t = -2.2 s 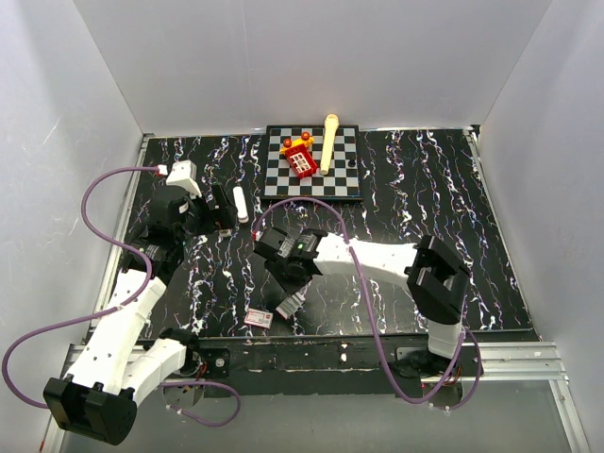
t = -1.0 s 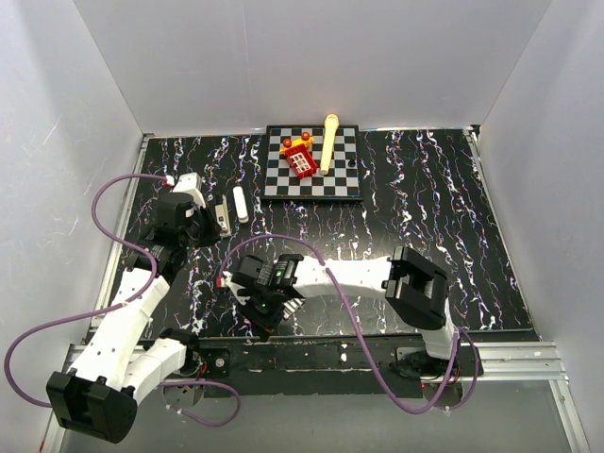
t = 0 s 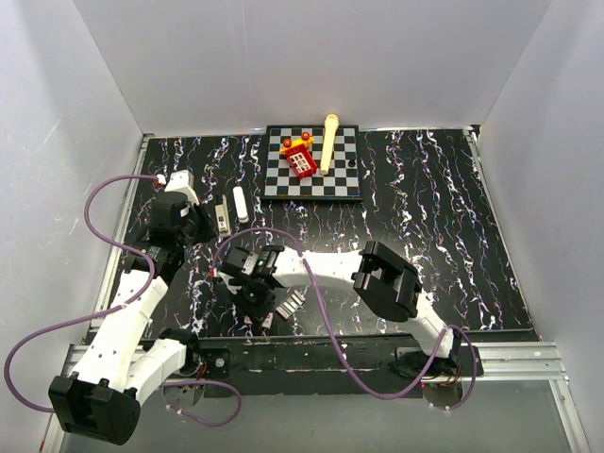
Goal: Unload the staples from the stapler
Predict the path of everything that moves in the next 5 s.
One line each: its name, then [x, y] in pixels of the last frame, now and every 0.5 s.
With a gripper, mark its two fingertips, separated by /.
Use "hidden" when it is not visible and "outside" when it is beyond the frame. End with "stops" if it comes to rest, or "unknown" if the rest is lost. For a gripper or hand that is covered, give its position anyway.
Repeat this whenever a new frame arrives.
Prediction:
red and white staple box sleeve: [259, 317] [262, 302] [265, 291] stops
robot's right gripper: [257, 327]/[257, 327] [260, 313]/[260, 313] [273, 302]/[275, 299] [292, 288]/[301, 279] [295, 294]/[307, 284] stops

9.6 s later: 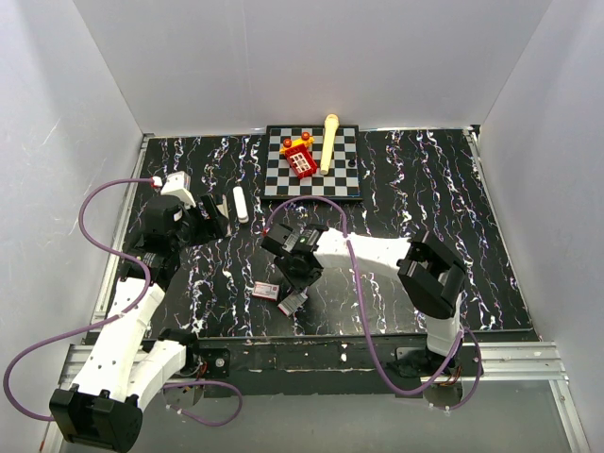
small tray of silver staples: [293, 302] [293, 302] [293, 302] [293, 302] [294, 300] [299, 296] [295, 294] [292, 289] [294, 285] stops
robot's left gripper: [204, 224]/[226, 219] [204, 224]/[226, 219] [204, 224]/[227, 219] [205, 225]/[227, 220] [220, 236]/[229, 232] [234, 264]/[234, 264] [244, 279]/[244, 279] [252, 282]/[252, 282] [257, 283]/[257, 283] [259, 290]/[259, 290] [260, 292]/[260, 292]
robot's right gripper: [299, 290]/[307, 284] [298, 292]/[306, 286] [299, 295]/[307, 289] [300, 295]/[303, 292] [305, 293]/[305, 293] [310, 291]/[310, 291] [306, 289]/[306, 289] [302, 283]/[302, 283] stops

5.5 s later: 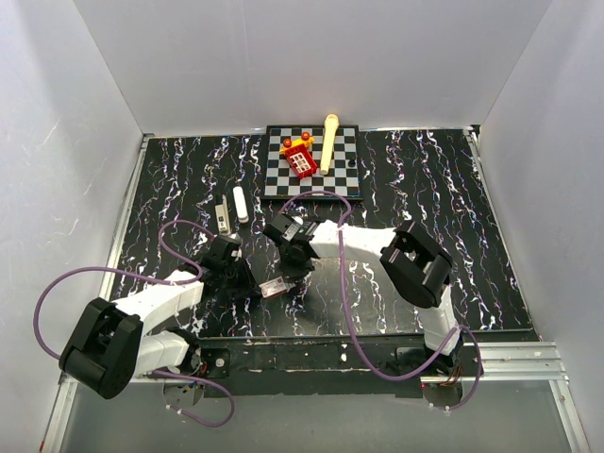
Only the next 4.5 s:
red and white staple box sleeve: [273, 288] [274, 288] [276, 287] [278, 286] [280, 286] [280, 288] [284, 288] stops
robot's left gripper: [262, 292]/[262, 292] [263, 292]/[263, 292] [264, 292]/[264, 292] [266, 292]/[266, 292] [269, 292]/[269, 292] [270, 292]/[270, 292] [274, 291]/[274, 291] [264, 283]/[271, 282] [247, 241]/[275, 238] [226, 219]/[258, 219]
robot's right gripper: [291, 280]/[291, 280] [286, 282]/[290, 281] [293, 277]/[300, 276] [301, 278]/[301, 278] [294, 279]/[294, 279] [291, 283]/[291, 283] [301, 288]/[301, 288] [311, 268]/[322, 266] [312, 256]/[335, 251] [325, 242]/[351, 236]

